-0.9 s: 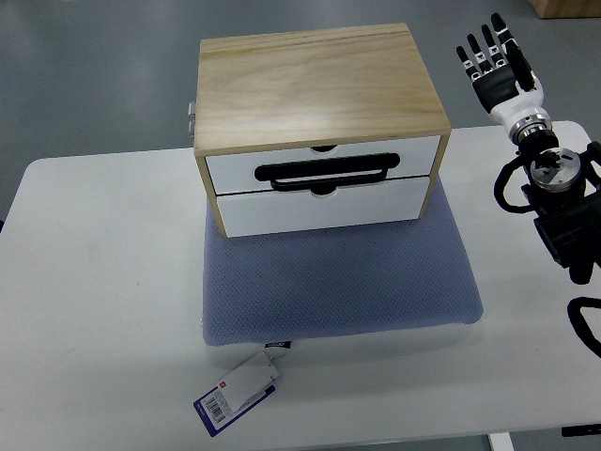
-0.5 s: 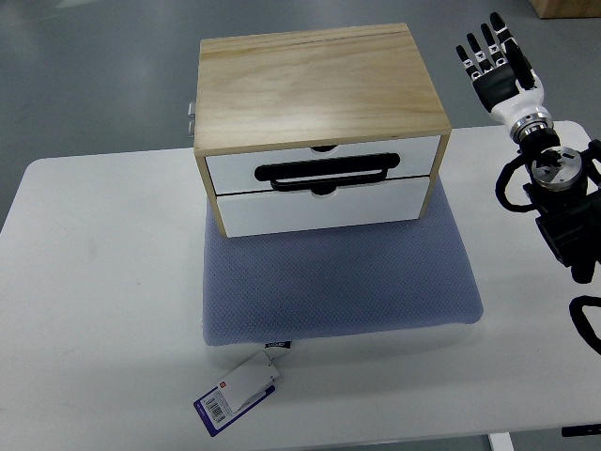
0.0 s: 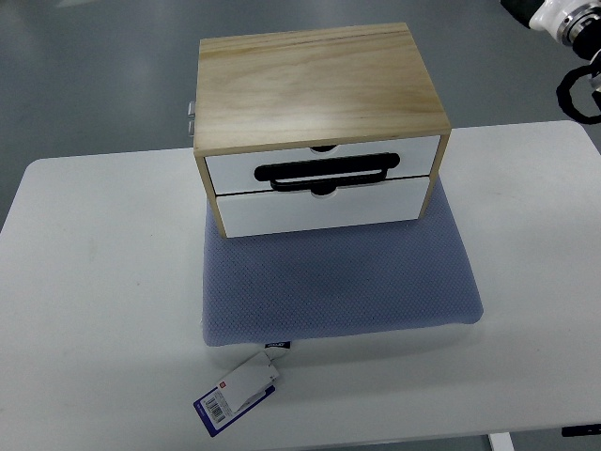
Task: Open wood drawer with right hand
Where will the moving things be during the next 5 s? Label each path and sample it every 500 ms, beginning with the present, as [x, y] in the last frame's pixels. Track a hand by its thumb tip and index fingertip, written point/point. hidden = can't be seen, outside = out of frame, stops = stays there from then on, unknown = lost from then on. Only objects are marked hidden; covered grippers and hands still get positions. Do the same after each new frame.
white-fronted wooden drawer with black handle: [323, 164] [323, 164] [323, 164] [323, 164] [323, 164] [323, 166] [324, 171] [325, 176] [327, 183] [331, 195] [333, 199]
right five-fingered robot hand: outside outside outside [277, 195]/[222, 140] [305, 208]/[260, 156] [324, 220]/[286, 171] [331, 232]/[291, 184] [338, 244]/[296, 197] [344, 261]/[298, 215] [350, 286]/[295, 240] [335, 214]/[277, 161]

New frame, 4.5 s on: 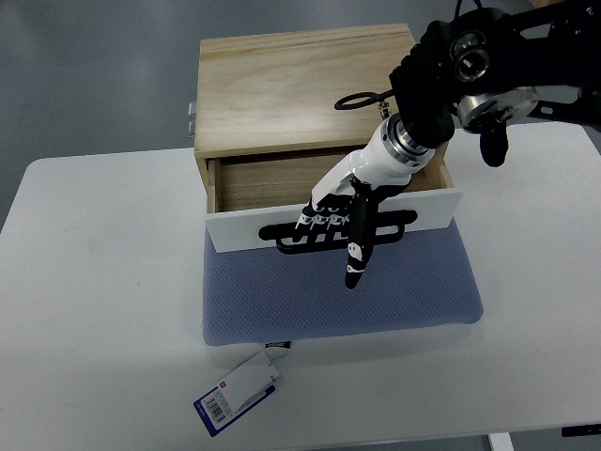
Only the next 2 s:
right five-fingered robot hand: [350, 287]/[295, 241] [335, 213]/[277, 161] [320, 140]/[260, 81] [311, 96]/[249, 33] outside

